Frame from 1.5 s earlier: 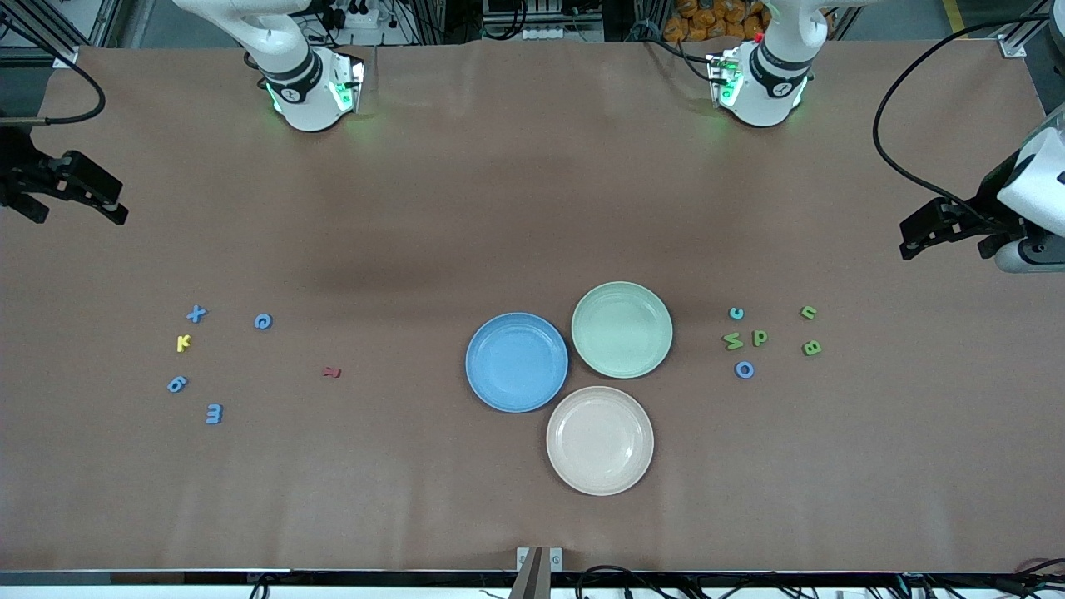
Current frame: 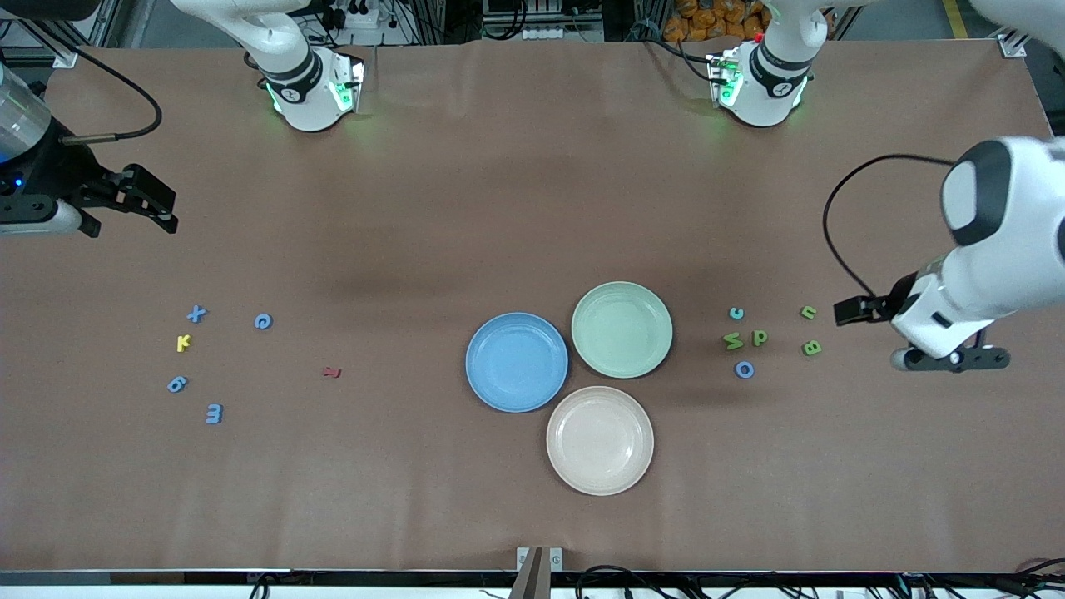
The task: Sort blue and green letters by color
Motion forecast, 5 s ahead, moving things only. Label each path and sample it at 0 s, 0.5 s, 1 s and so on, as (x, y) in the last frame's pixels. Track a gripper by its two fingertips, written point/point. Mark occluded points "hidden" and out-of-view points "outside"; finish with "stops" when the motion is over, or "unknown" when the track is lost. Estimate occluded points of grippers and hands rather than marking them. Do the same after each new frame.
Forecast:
green letter B: (812, 348) (812, 348) (812, 348) (812, 348) (812, 348) (812, 348) (812, 348) (810, 348) (770, 350) (669, 332) hidden
robot's left gripper: (841, 320)/(897, 318) (816, 342)/(865, 340) (816, 355)/(861, 349) (806, 359)/(846, 350) (800, 357)/(833, 348) (797, 357)/(829, 349) (799, 357)/(825, 351) (803, 360)/(818, 356) (763, 366)/(779, 365) (660, 340)/(676, 338) (613, 331)/(633, 328)
robot's right gripper: (101, 231)/(172, 227) (114, 232)/(183, 227) (104, 229)/(174, 225) (104, 229)/(173, 226) (119, 264)/(179, 265) (107, 332)/(159, 331) (132, 374)/(179, 372) (144, 384)/(186, 394) (140, 385)/(179, 399) (121, 375)/(154, 395) (163, 380)/(194, 402)

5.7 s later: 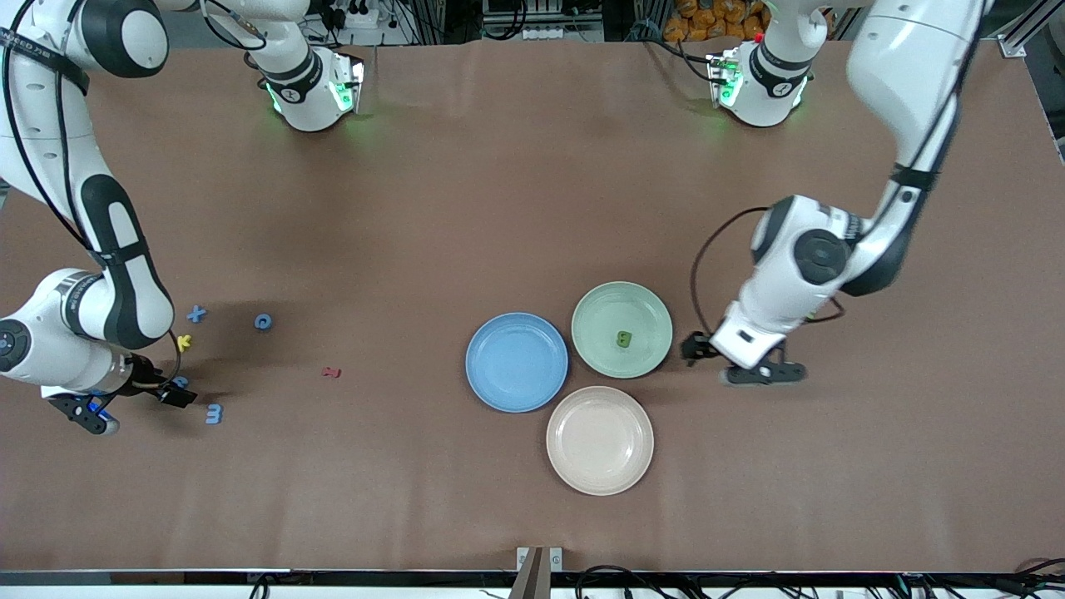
green letter M: hidden hidden (732, 341) (732, 341) (730, 341) (693, 341) (607, 323) (596, 331) stops
blue letter D: (178, 384) (181, 384) (184, 384) (251, 371) (341, 354) (440, 343) (514, 356) stops
robot's left gripper: (683, 361)/(729, 358) (720, 349)/(756, 345) (720, 347)/(752, 339) (716, 343)/(744, 337) (724, 344)/(739, 340) (696, 345)/(711, 342) (619, 325)/(635, 320) (627, 345)/(668, 329) (740, 356)/(787, 351) (750, 335)/(793, 335) (748, 333)/(788, 334)
robot's right gripper: (159, 376)/(191, 398) (163, 375)/(190, 394) (174, 385)/(184, 391) (236, 368)/(246, 373) (335, 350)/(344, 358) (440, 338)/(447, 349) (493, 335)/(508, 360) (406, 339)/(434, 372) (288, 367)/(328, 382) (244, 365)/(287, 371) (187, 312)/(227, 323)

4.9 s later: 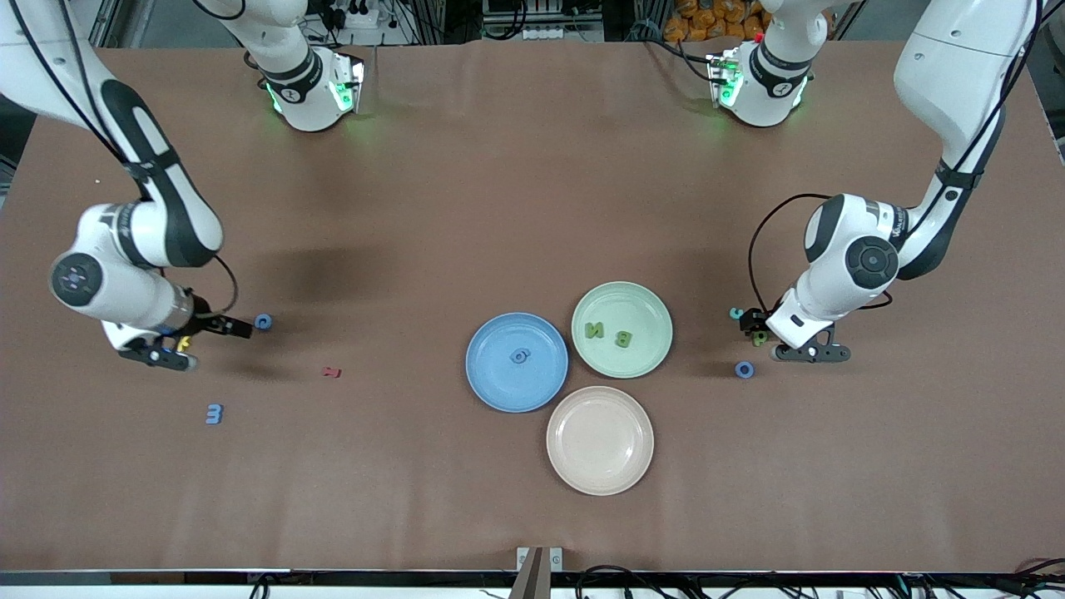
green letter F: (759, 338) (759, 338) (759, 338) (762, 339) (763, 349) (698, 345) (618, 344) (602, 344) stops
blue letter X: hidden (196, 314) (196, 314) (196, 314) (196, 314) (196, 314) (195, 314) (234, 324) (282, 336) (386, 323) (491, 323)
robot's left gripper: (747, 332)/(787, 333) (751, 334)/(787, 335) (751, 333)/(780, 334) (754, 334)/(773, 335) (760, 348)/(773, 349) (695, 342)/(709, 341) (625, 326)/(653, 321) (703, 340)/(750, 334) (778, 322)/(825, 328) (794, 308)/(837, 322) (803, 305)/(843, 319)
robot's right gripper: (206, 323)/(246, 333) (159, 290)/(195, 304) (185, 298)/(218, 313) (193, 303)/(226, 317) (188, 304)/(222, 317) (187, 305)/(219, 317) (192, 311)/(203, 315) (200, 323)/(213, 327) (258, 333)/(272, 339) (384, 318)/(395, 326) (504, 314)/(512, 326)

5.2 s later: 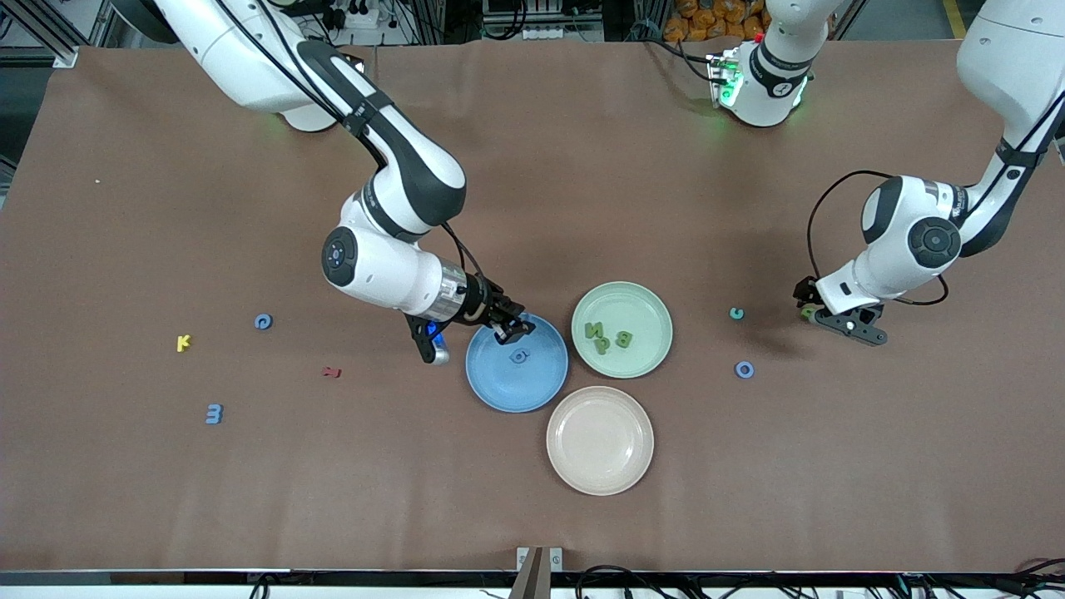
green letter U: (809, 313) (809, 313) (809, 313) (809, 313) (809, 313) (809, 313) (749, 335) (671, 345) hidden (624, 338) (624, 338)
blue letter G: (263, 321) (263, 321) hidden hidden hidden hidden (263, 321) (263, 321) (263, 321) (286, 319) (349, 322)
robot's left gripper: (801, 305)/(839, 319) (798, 305)/(832, 318) (797, 306)/(827, 317) (797, 307)/(823, 317) (799, 308)/(817, 316) (803, 312)/(815, 317) (753, 340)/(767, 342) (669, 352)/(683, 353) (629, 352)/(643, 352) (624, 359)/(668, 357) (707, 368)/(763, 355)
robot's right gripper: (522, 311)/(531, 327) (465, 320)/(488, 357) (382, 328)/(419, 349) (309, 322)/(351, 325) (278, 304)/(321, 299) (252, 320)/(294, 309) (244, 325)/(286, 313) (239, 328)/(280, 318) (249, 331)/(271, 326) (268, 327)/(284, 324) (339, 325)/(354, 326)

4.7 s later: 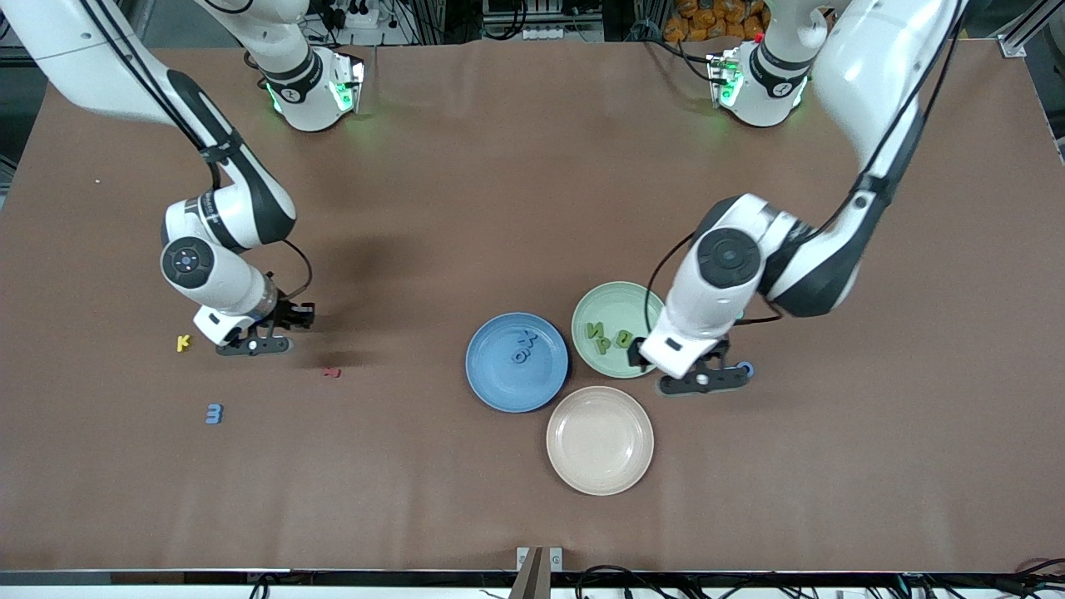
blue letter G: (301, 318) (377, 324) (454, 330) (482, 334) (495, 339) stops
robot's left gripper: (645, 367)/(696, 361) (730, 358)/(786, 342) (795, 341)/(855, 328) (820, 326)/(881, 314) (875, 310)/(937, 301) (897, 282)/(961, 274) (908, 275)/(972, 268) (898, 261)/(962, 255) (893, 256)/(956, 251) stops
robot's right gripper: (291, 326)/(308, 325) (375, 325)/(390, 328) (458, 328)/(472, 335) (467, 331)/(489, 343) (408, 336)/(448, 352) (259, 365)/(305, 368) (201, 379)/(248, 378) (187, 397)/(233, 393) (186, 416)/(231, 412) (188, 416)/(232, 412) (198, 415)/(227, 412)

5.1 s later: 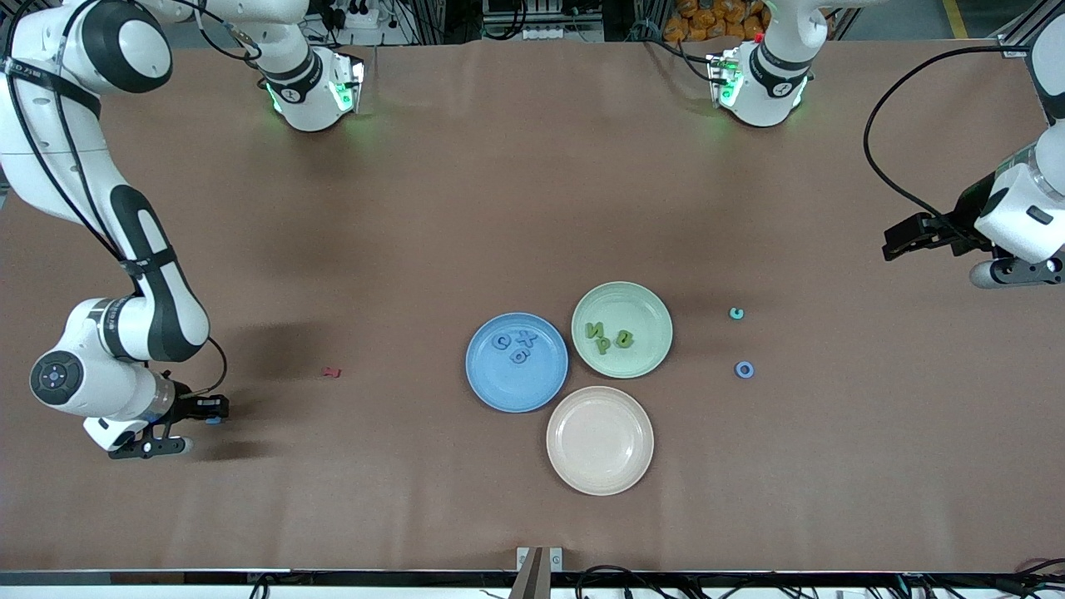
blue letter E: (213, 414) (213, 413) (266, 388) (362, 353) (468, 339) (506, 336) stops
robot's right gripper: (201, 415)/(226, 413) (207, 417)/(219, 416) (264, 381)/(275, 383) (356, 345)/(367, 350) (464, 327)/(474, 335) (503, 322)/(515, 335) (479, 318)/(508, 350) (449, 317)/(485, 344) (374, 324)/(417, 338) (289, 302)/(336, 304) (215, 280)/(268, 276)

